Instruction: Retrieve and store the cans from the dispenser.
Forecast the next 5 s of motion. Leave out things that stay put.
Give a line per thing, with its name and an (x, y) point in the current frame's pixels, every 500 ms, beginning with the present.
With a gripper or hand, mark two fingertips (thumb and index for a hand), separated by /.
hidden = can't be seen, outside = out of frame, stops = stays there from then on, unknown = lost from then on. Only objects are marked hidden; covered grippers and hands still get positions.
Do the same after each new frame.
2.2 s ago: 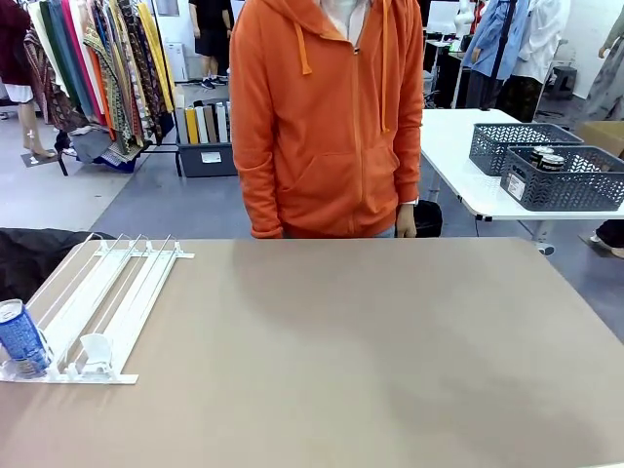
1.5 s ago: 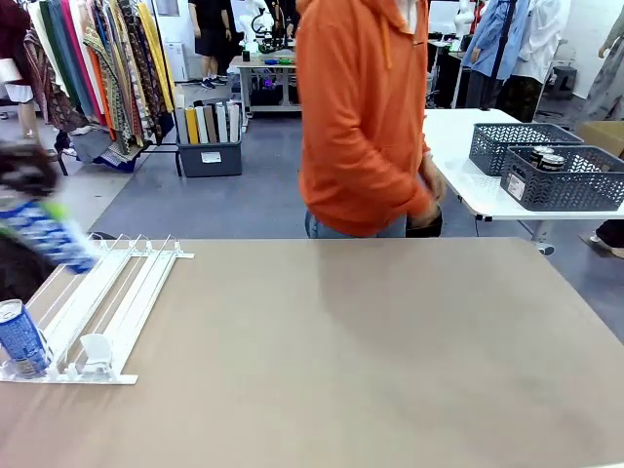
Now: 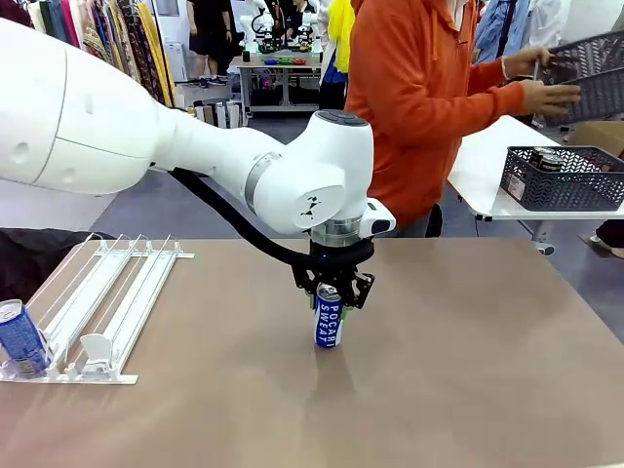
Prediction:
blue Pocari Sweat can: (329, 316) (328, 315) (328, 315) (328, 315) (328, 315) (328, 315) (328, 315) (328, 315) (328, 315) (342, 302) (418, 266)
dark gray plastic basket: (592, 79) (527, 222) (518, 285) (523, 292) stops
hand on the left: (556, 84)/(580, 89) (455, 181)/(460, 202) (446, 228)/(448, 254) (427, 209)/(430, 241) (318, 236)/(315, 256) (259, 255)/(253, 268) (259, 255)/(253, 268) (291, 236)/(287, 248) (336, 246)/(315, 263) (359, 273)/(326, 300) (427, 241)/(426, 265)
hand on the right: (538, 68)/(553, 58) (507, 171)/(534, 171) (510, 227)/(538, 231) (531, 205)/(549, 229) (439, 228)/(450, 243) (386, 242)/(393, 252) (390, 242)/(398, 251) (397, 241)/(405, 251) (412, 239)/(418, 249) (429, 238)/(436, 247) (436, 240)/(442, 250)
robot's left gripper: (344, 318)/(318, 308) (352, 311)/(313, 298) (328, 248)/(278, 243) (135, 213)/(103, 239) outside outside outside outside outside outside (25, 303)/outside

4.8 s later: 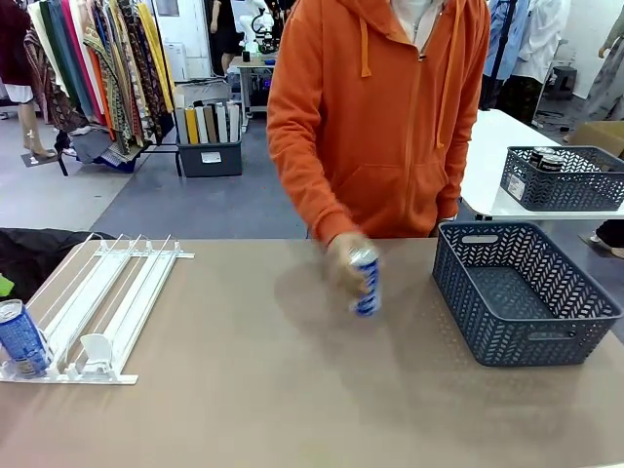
blue Pocari Sweat can: (365, 282) (497, 242) (511, 259) stops
blue Pocari Sweat can: (21, 338) (21, 338) (21, 338) (21, 338) (21, 338) (21, 338) (6, 313) hidden hidden hidden hidden
hand on the left: (373, 254)/(363, 282) (507, 222)/(521, 239) (520, 245)/(532, 258) (389, 233)/(387, 241) (293, 239)/(285, 248) (266, 252)/(259, 264) (261, 257)/(254, 269) (261, 254)/(254, 267) (272, 253)/(265, 266) (285, 251)/(278, 264) (296, 248)/(290, 261)
hand on the right: (436, 240)/(442, 250) outside outside outside (405, 242)/(411, 253) (389, 240)/(398, 250) (388, 243)/(396, 253) (387, 242)/(396, 252) (397, 241)/(405, 251) (407, 241)/(414, 251) (415, 242)/(422, 252)
robot's left gripper: (9, 294)/outside (34, 316)/outside (33, 323)/outside (34, 322)/outside (31, 328)/outside (27, 330)/outside (3, 299)/outside outside outside outside (291, 248)/(262, 233)

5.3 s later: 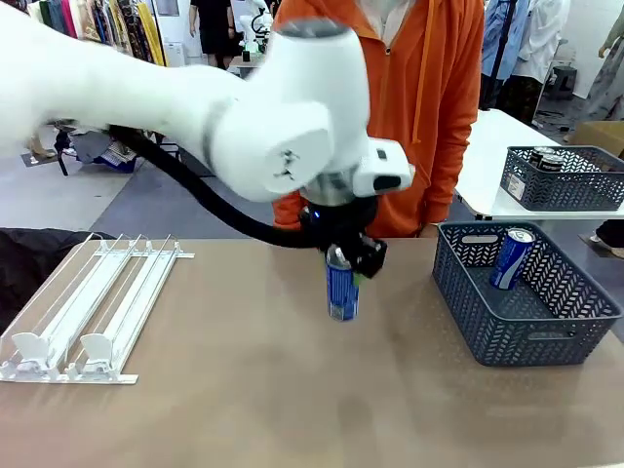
blue Pocari Sweat can: (342, 284) (334, 307) (338, 315) (340, 323) (338, 328) (343, 323) (348, 319) (435, 251) (478, 247) (476, 256) (476, 255)
hand on the left: (303, 247)/(296, 259) (304, 256)/(298, 269) (305, 256)/(298, 269) (304, 256)/(298, 269) (303, 256)/(296, 269) (327, 269)/(318, 286) (350, 282)/(340, 302) (442, 220)/(442, 239) (488, 216)/(496, 229) (358, 222)/(353, 232) (272, 239)/(266, 251)
hand on the right: (419, 243)/(426, 253) (416, 243)/(423, 253) (415, 243)/(422, 253) (414, 242)/(421, 252) (413, 242)/(420, 252) (412, 239)/(420, 249) (411, 236)/(419, 246) (412, 236)/(421, 246) (413, 237)/(422, 247) (398, 239)/(407, 249) (387, 240)/(396, 250)
robot's left gripper: (358, 282)/(332, 265) (348, 314)/(326, 295) (358, 317)/(336, 299) (359, 322)/(334, 301) (365, 312)/(328, 284) (280, 205)/(238, 196) (39, 215)/(10, 239) outside outside stops

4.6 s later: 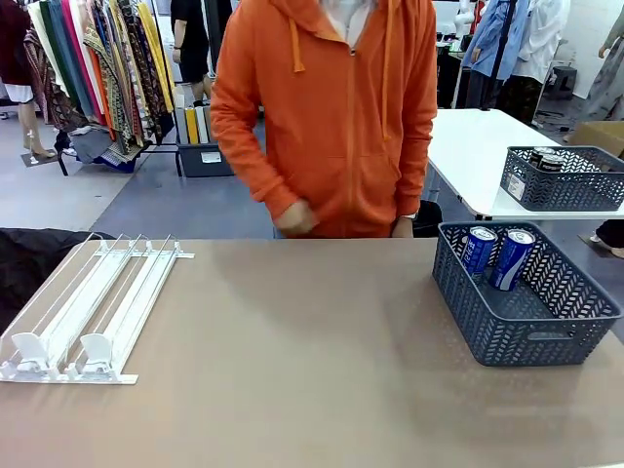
blue Pocari Sweat can: (511, 259) (511, 259) (511, 259) (511, 259) (492, 231) (478, 201) (481, 165) (488, 140) (501, 151) stops
blue Pocari Sweat can: (476, 255) (476, 255) (476, 255) (476, 255) (460, 227) (447, 204) hidden hidden (502, 145) stops
dark gray plastic basket: (523, 292) (523, 292) (523, 292) (523, 292) (499, 257) (483, 220) (498, 175) (513, 142) (525, 151) stops
hand on the left: (316, 221)/(306, 231) (261, 243)/(256, 255) (270, 250)/(264, 262) (363, 217)/(354, 227) (396, 201)/(395, 217) (430, 183)/(436, 202) (467, 156)/(477, 170) (499, 137)/(509, 146) (481, 158)/(483, 169) (381, 223)/(377, 236) (283, 256)/(276, 269)
hand on the right: (393, 240)/(402, 250) (386, 240)/(395, 250) (391, 238)/(401, 248) (472, 216)/(482, 223) (466, 195)/(482, 199) (464, 172)/(483, 173) (471, 142)/(487, 141) (477, 118)/(490, 116) outside (435, 203)/(443, 208) (392, 238)/(400, 246)

